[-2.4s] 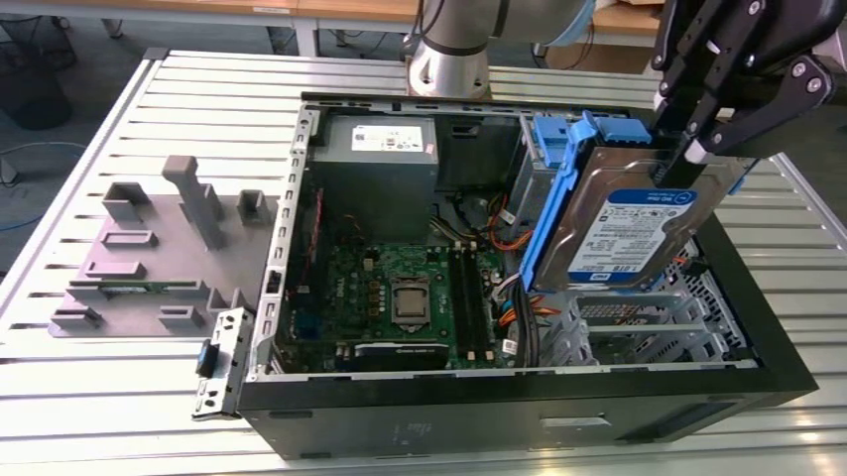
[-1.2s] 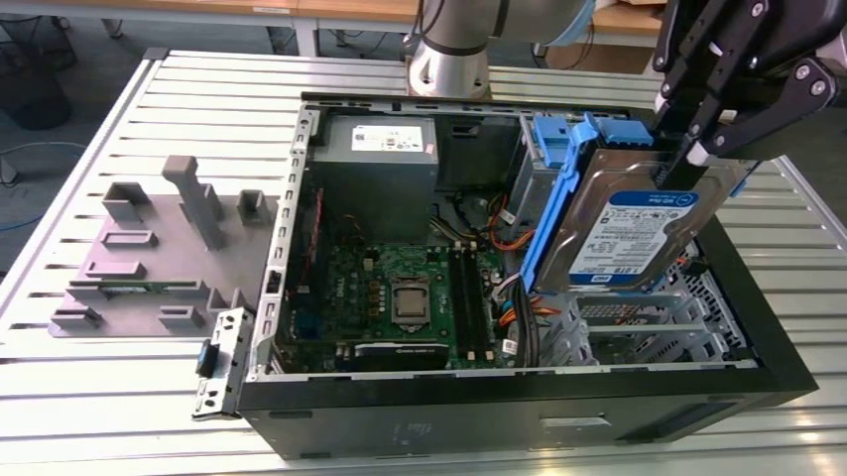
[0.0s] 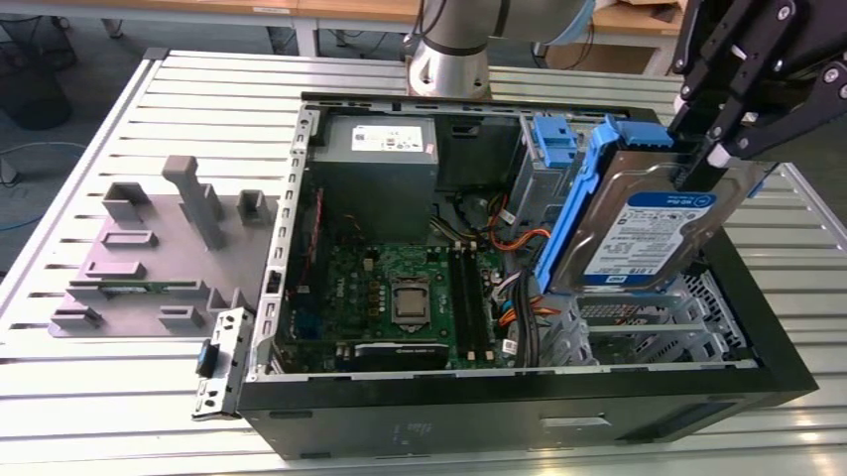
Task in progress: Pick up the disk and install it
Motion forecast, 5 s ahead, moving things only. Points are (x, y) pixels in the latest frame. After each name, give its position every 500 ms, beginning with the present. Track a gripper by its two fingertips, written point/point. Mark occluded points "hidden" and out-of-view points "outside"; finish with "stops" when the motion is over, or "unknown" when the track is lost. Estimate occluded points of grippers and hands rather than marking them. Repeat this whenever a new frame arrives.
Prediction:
hard disk in blue caddy: (650, 214) (657, 217) (664, 220) (672, 223) (679, 226) (688, 226) (692, 226) stops
black two-finger gripper: (691, 188)/(679, 165) (699, 192)/(687, 169) (708, 195)/(695, 173) (716, 199)/(704, 177) (725, 203)/(712, 180) (736, 205)/(723, 182) (741, 205)/(727, 182) (744, 205)/(731, 182) stops

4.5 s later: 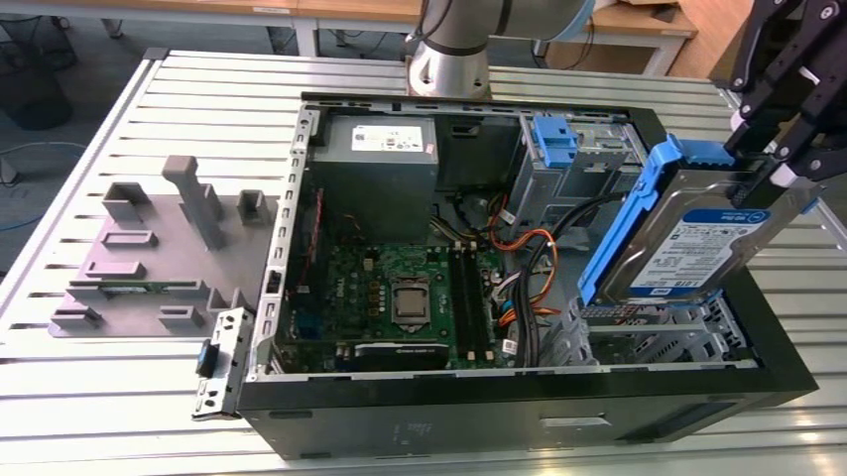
hard disk in blue caddy: (697, 226) (697, 226) (694, 227) (691, 227) (696, 231) (696, 236) (694, 239) stops
black two-finger gripper: (749, 205)/(736, 182) (749, 206)/(736, 184) (744, 208)/(731, 185) (740, 210)/(727, 188) (744, 214)/(731, 192) (744, 220)/(731, 197) (741, 223)/(728, 201) (738, 226)/(725, 204) stops

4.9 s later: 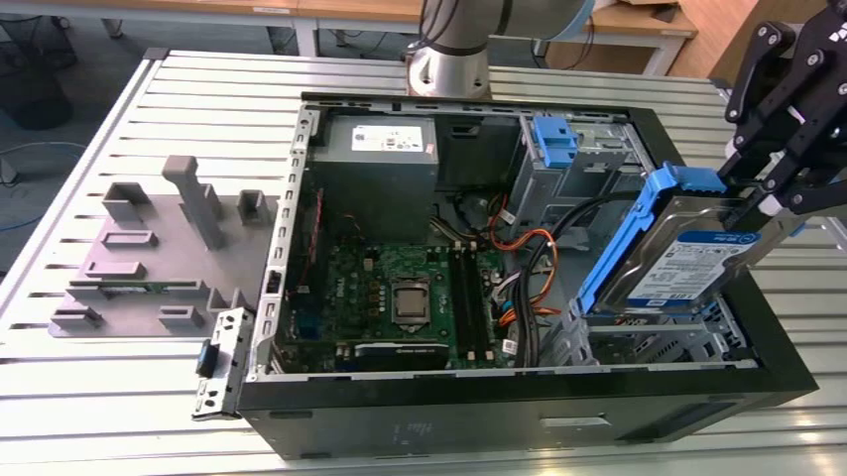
hard disk in blue caddy: (692, 243) (691, 244) (691, 245) (691, 246) (690, 246) (690, 247) (689, 250) (688, 251) (688, 251) (684, 256) (679, 263)
black two-finger gripper: (738, 230)/(725, 208) (738, 231)/(724, 209) (737, 232)/(724, 210) (737, 234)/(724, 212) (736, 234)/(723, 212) (735, 235)/(722, 213) (734, 238)/(721, 215) (733, 239)/(720, 217) (733, 239)/(720, 217) (727, 245)/(714, 223) (720, 253)/(707, 230)

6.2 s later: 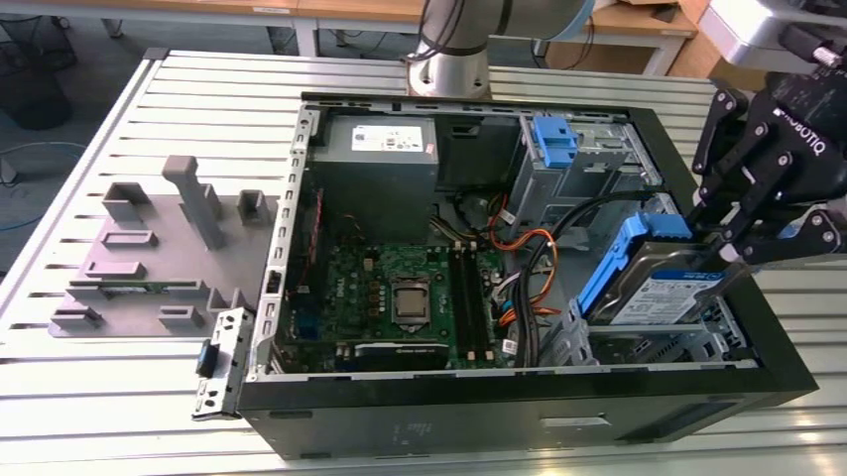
hard disk in blue caddy: (667, 278) (662, 284) (656, 291) (651, 296) (649, 299) (614, 341) stops
black two-finger gripper: (701, 271)/(690, 249) (694, 279)/(682, 256) (686, 286)/(675, 264) (680, 292)/(670, 269) (677, 294)/(666, 272) (676, 299)/(652, 266) (676, 299)/(652, 266) (672, 303)/(649, 269) (666, 308)/(644, 273) (660, 311)/(639, 275) (658, 311)/(635, 275)

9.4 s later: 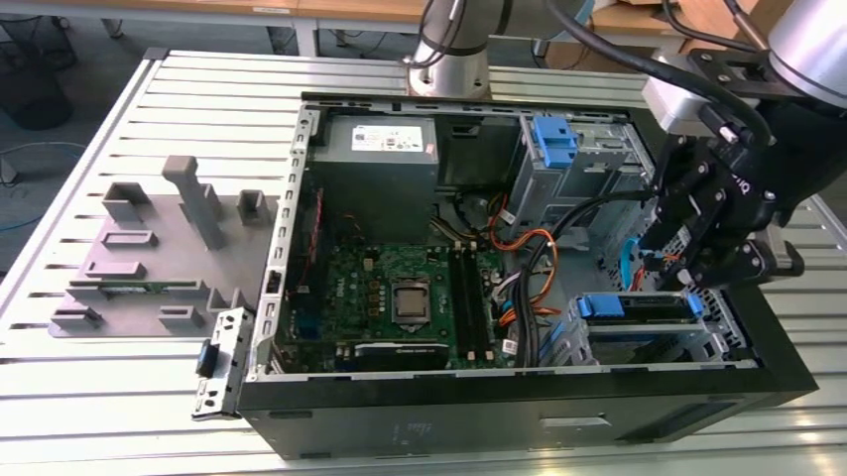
black two-finger gripper: (660, 291)/(638, 257) (659, 291)/(637, 257) (656, 292)/(635, 258) (655, 296)/(634, 262) (655, 296)/(634, 262) (655, 296)/(634, 262) (653, 292)/(637, 267) (648, 284)/(643, 275) stops

